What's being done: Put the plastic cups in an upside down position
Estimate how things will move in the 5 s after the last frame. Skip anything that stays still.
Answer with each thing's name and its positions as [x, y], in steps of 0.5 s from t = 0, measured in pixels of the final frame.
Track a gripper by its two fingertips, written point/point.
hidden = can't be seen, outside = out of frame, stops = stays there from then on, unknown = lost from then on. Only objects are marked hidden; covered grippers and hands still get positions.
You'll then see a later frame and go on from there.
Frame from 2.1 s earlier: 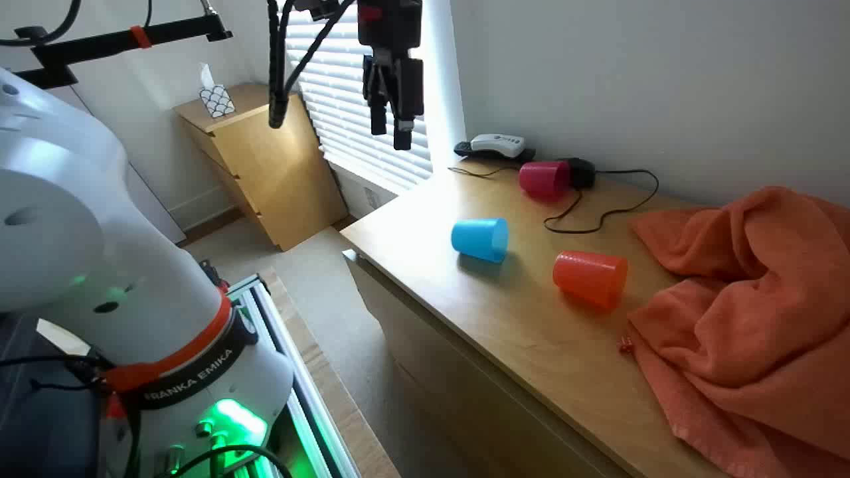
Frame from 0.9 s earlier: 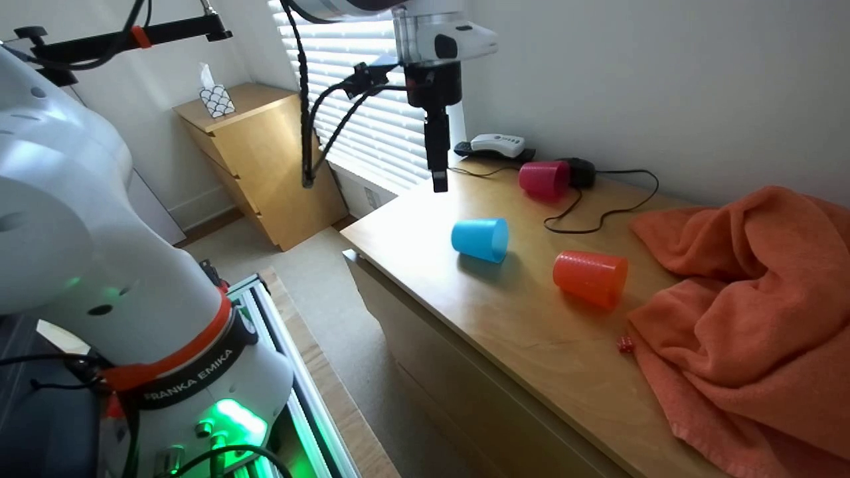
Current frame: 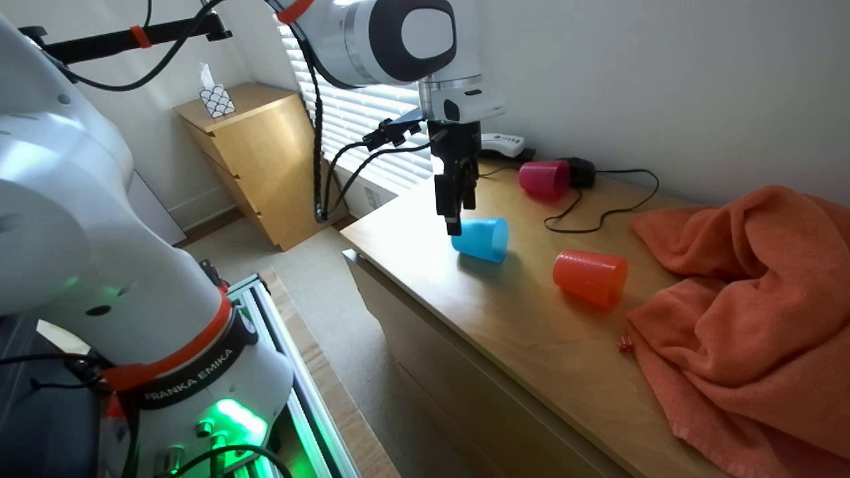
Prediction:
blue plastic cup: [479, 239] [479, 239] [479, 239] [479, 239] [470, 239] [449, 238] [437, 239] [429, 239] [426, 240] [432, 241] [437, 242]
gripper: [456, 234]/[468, 210] [463, 235]/[474, 210] [464, 241]/[474, 215] [470, 253]/[478, 232] [460, 252]/[467, 233] [440, 252]/[446, 229] [426, 253]/[431, 228] [427, 254]/[432, 229] [410, 253]/[415, 229] [414, 253]/[418, 230] [430, 257]/[433, 230]

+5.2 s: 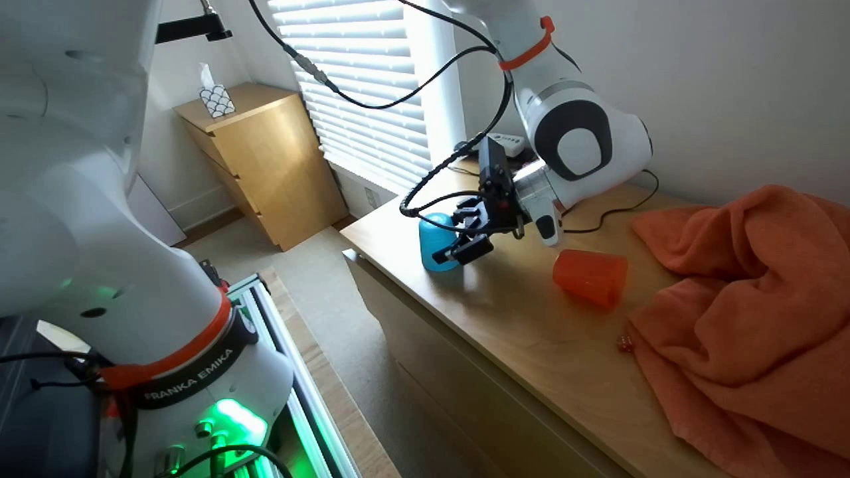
orange plastic cup: [590, 278] [590, 278] [590, 278] [590, 278] [590, 278] [590, 278] [590, 278] [586, 276] [580, 274] [563, 269] [536, 262]
gripper: [435, 261]/[438, 232] [453, 254]/[456, 223] [484, 250]/[489, 219] [527, 252]/[534, 221] [552, 271]/[570, 240] [552, 281]/[573, 251] [568, 282]/[582, 248] [579, 295]/[589, 261] [579, 296]/[588, 266] [549, 283]/[559, 251] [521, 279]/[534, 246]

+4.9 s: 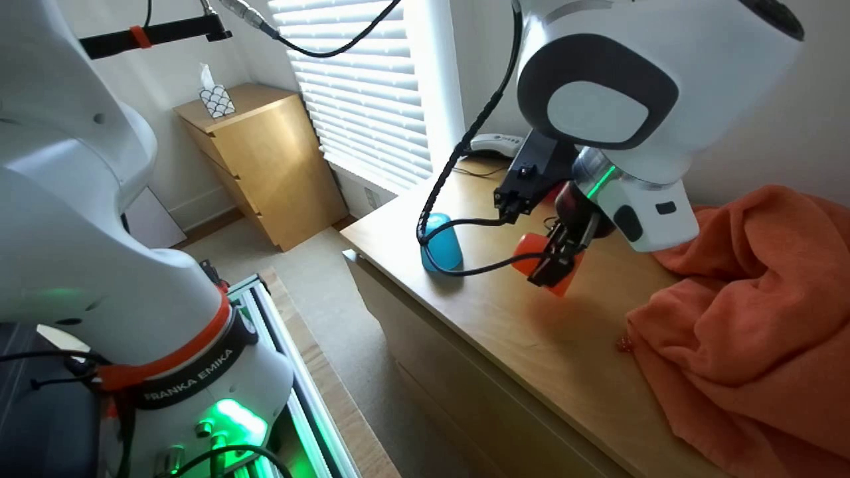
orange plastic cup: [546, 263] [507, 258] [493, 255] [500, 257] [504, 258] stops
gripper: [533, 282]/[545, 249] [492, 275]/[505, 243] [476, 272]/[490, 242] [481, 268]/[497, 239] [496, 281]/[514, 247] [523, 276]/[538, 243] [551, 237]/[562, 206] [547, 206]/[556, 178] [541, 204]/[551, 176] [534, 183]/[542, 155] [536, 182]/[544, 155]

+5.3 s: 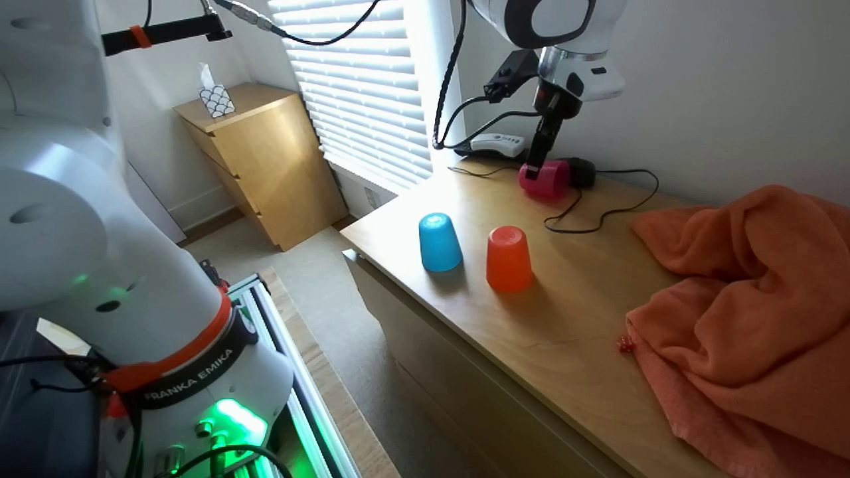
gripper: [531, 179]/[541, 154] [523, 182]/[534, 159] [528, 183]/[537, 161] [532, 182]/[537, 166] [533, 185]/[539, 169] [527, 194]/[535, 175] [519, 201]/[527, 185] [522, 202]/[527, 186] [524, 190]/[528, 174] [526, 181]/[530, 164] [537, 178]/[545, 157]

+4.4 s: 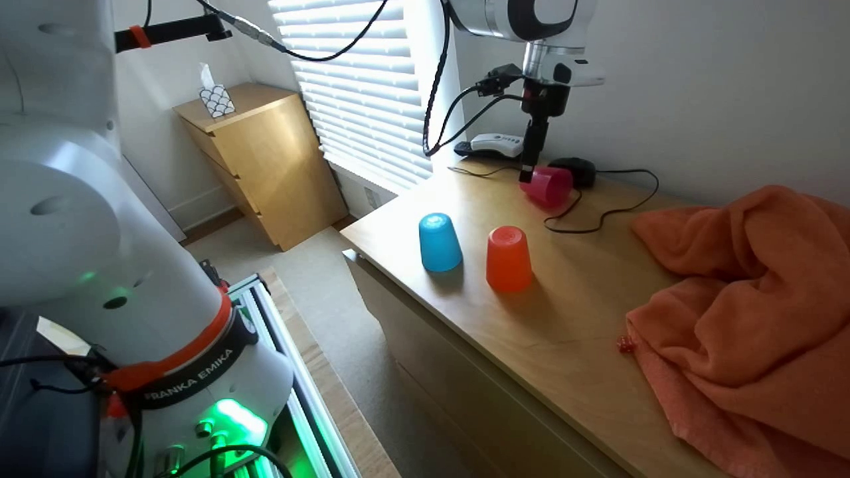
pink plastic cup: [547, 185] [554, 182] [552, 182] [550, 182] [549, 182] [548, 182] [542, 175] [529, 166] [514, 162] [501, 166] [495, 179]
gripper: [525, 182]/[529, 165] [534, 177]/[541, 157] [543, 184]/[552, 161] [544, 187]/[551, 165] [537, 191]/[545, 169] [533, 192]/[538, 176] [530, 187]/[533, 170] [513, 170]/[517, 149] [492, 170]/[498, 148] [486, 171]/[494, 149] [481, 184]/[492, 164]

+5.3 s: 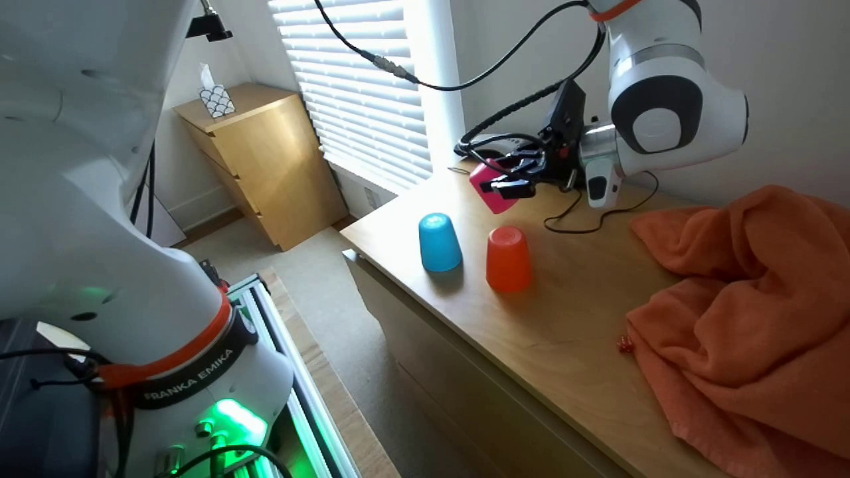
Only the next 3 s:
pink plastic cup: [494, 186] [493, 193] [491, 199] [499, 205] stops
gripper: [481, 189]/[491, 169] [480, 194]/[492, 176] [476, 196]/[490, 183] [482, 198]/[497, 187] [491, 206]/[511, 192] [508, 200]/[525, 183] [523, 182]/[536, 160]

